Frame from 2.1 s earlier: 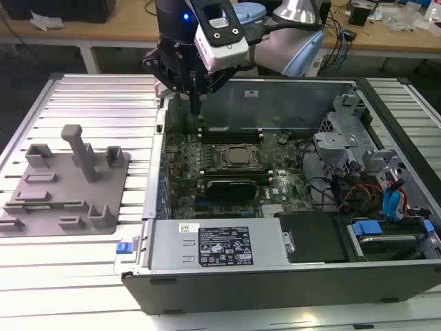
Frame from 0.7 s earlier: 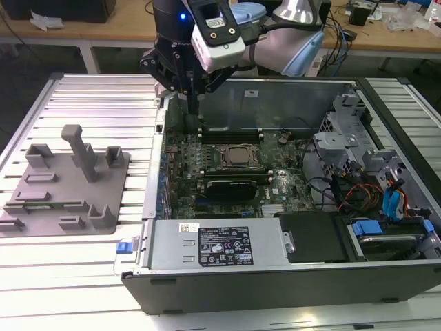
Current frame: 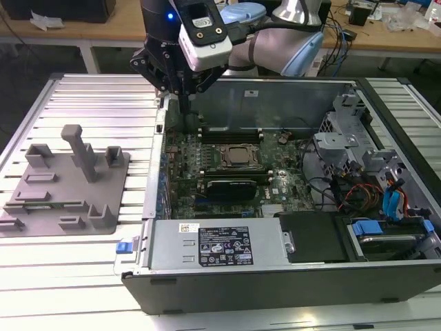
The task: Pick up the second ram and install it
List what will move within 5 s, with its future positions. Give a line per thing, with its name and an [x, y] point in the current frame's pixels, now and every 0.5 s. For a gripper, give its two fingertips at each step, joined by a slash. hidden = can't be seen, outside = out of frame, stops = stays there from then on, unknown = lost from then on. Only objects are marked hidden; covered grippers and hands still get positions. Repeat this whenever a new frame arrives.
gripper: [185, 124]/[185, 124] [173, 124]/[173, 124] [165, 124]/[165, 124] [155, 125]/[155, 125] [144, 125]/[144, 125] [134, 125]/[134, 125] [127, 125]/[127, 125] [121, 126]/[121, 126] [113, 129]/[113, 129] [104, 131]/[104, 131] [93, 134]/[93, 134]

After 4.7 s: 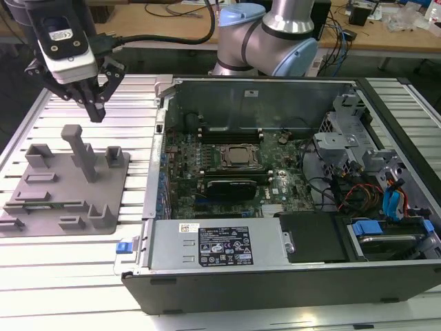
gripper: [100, 132]/[100, 132] [88, 135]/[88, 135] [78, 137]/[78, 137] [68, 140]/[68, 140] [62, 143]/[62, 143] [56, 146]/[56, 146] [48, 152]/[48, 152] [43, 159]/[43, 159] [37, 167]/[37, 167] [29, 175]/[29, 175] [22, 181]/[22, 181]

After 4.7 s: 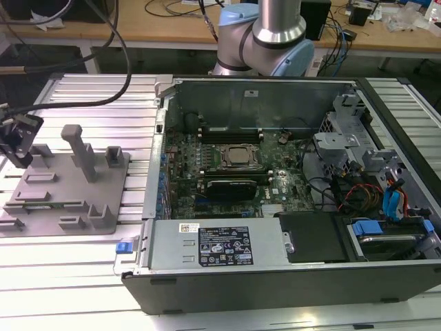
gripper: [26, 178]/[26, 178] [22, 182]/[22, 182] [22, 187]/[22, 187] [23, 190]/[23, 190] [23, 191]/[23, 191] [23, 191]/[23, 191] [24, 191]/[24, 191] [23, 191]/[23, 191] stops

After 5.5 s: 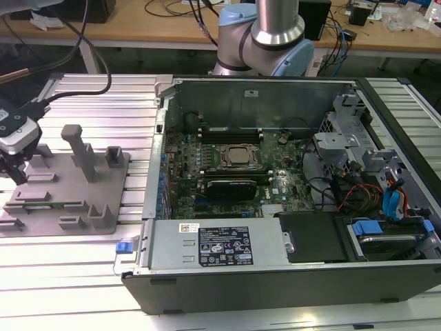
gripper: [21, 194]/[21, 194] [21, 195]/[21, 195] [21, 195]/[21, 195] [21, 196]/[21, 196] [21, 197]/[21, 197] [21, 198]/[21, 198] [22, 199]/[22, 199] [23, 201]/[23, 201] [24, 202]/[24, 202] [29, 206]/[29, 206] [32, 208]/[32, 208]

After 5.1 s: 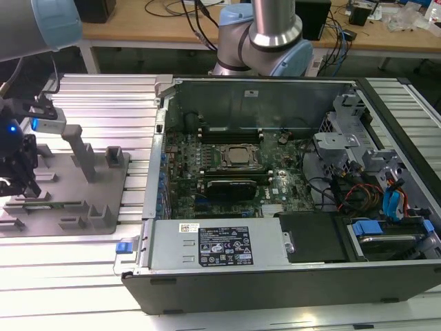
gripper: [33, 207]/[33, 207] [28, 208]/[28, 208] [29, 211]/[29, 211] [30, 212]/[30, 212] [31, 213]/[31, 213] [31, 213]/[31, 213] [33, 210]/[30, 218] [35, 211]/[32, 219] stops

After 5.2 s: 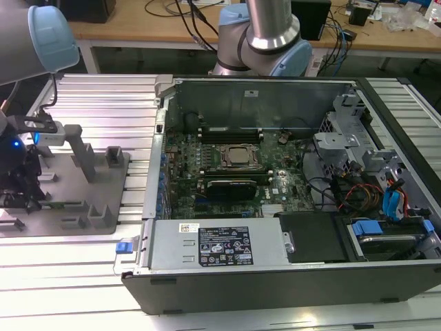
green RAM stick: [45, 205] [45, 205] [45, 205] [45, 205] [40, 199] [35, 192] [29, 184] [22, 176] [13, 164] [6, 155] [1, 148]
gripper: [37, 212]/[34, 221] [37, 213]/[34, 220] [35, 216]/[35, 216] [35, 216]/[35, 216] [34, 215]/[34, 215] [26, 205]/[26, 205] [20, 197]/[20, 197] [13, 189]/[13, 189] [6, 179]/[6, 179] outside outside

